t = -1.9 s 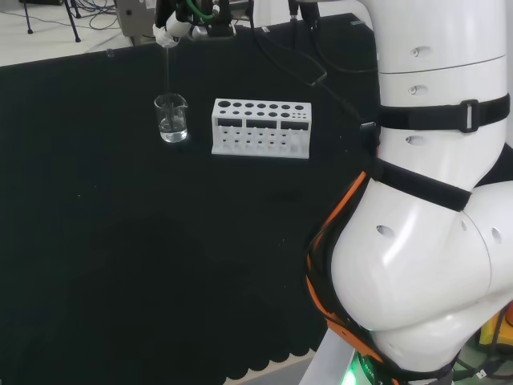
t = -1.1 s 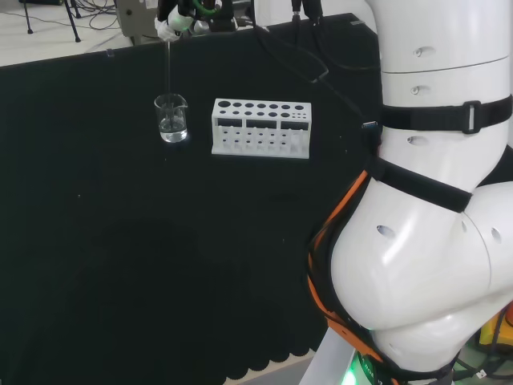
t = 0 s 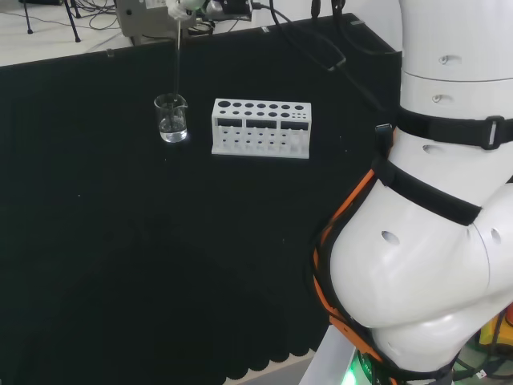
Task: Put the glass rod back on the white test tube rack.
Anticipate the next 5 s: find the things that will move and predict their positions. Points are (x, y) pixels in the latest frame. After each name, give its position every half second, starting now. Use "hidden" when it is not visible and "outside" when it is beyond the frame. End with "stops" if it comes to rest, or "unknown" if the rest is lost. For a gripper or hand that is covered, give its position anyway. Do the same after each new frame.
clear glass rod: (177, 55) (195, 48) (209, 47) (213, 46) (234, 45) (252, 44) (262, 45) (266, 47) (275, 47) (284, 48) (289, 49)
robot's hand: (173, 8) (191, 0) (208, 0) outside outside outside outside (267, 1) (278, 1) (287, 2) (293, 3)

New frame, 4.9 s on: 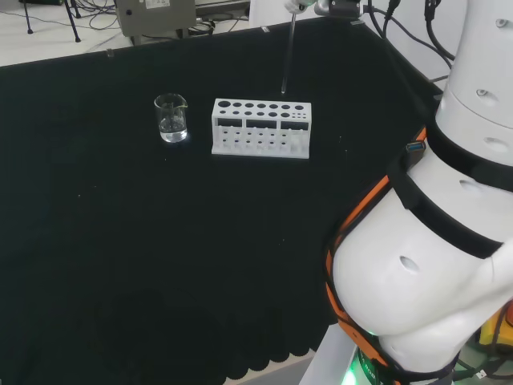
clear glass rod: (289, 48) (286, 51) (283, 52) (280, 54) (281, 59) (280, 66) (276, 65) (275, 65) (274, 66) (281, 65) (280, 66)
robot's hand: (291, 2) (295, 5) (286, 7) (281, 8) (283, 11) (283, 20) (279, 21) (275, 22) (275, 23) (283, 21) (280, 21)

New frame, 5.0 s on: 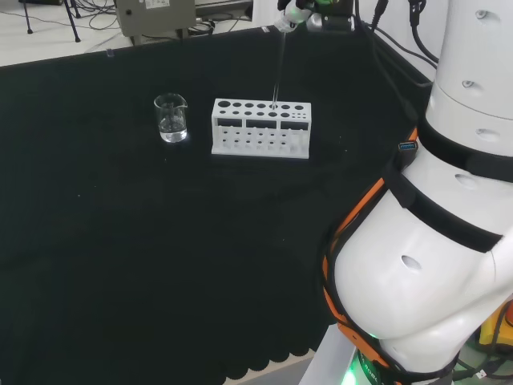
clear glass rod: (280, 66) (279, 69) (278, 76) (275, 83) (272, 86) (271, 88) (270, 92) (271, 96) stops
robot's hand: (280, 21) (279, 24) (279, 31) (276, 40) (271, 42) (267, 42) (266, 49) (266, 52) (267, 54) stops

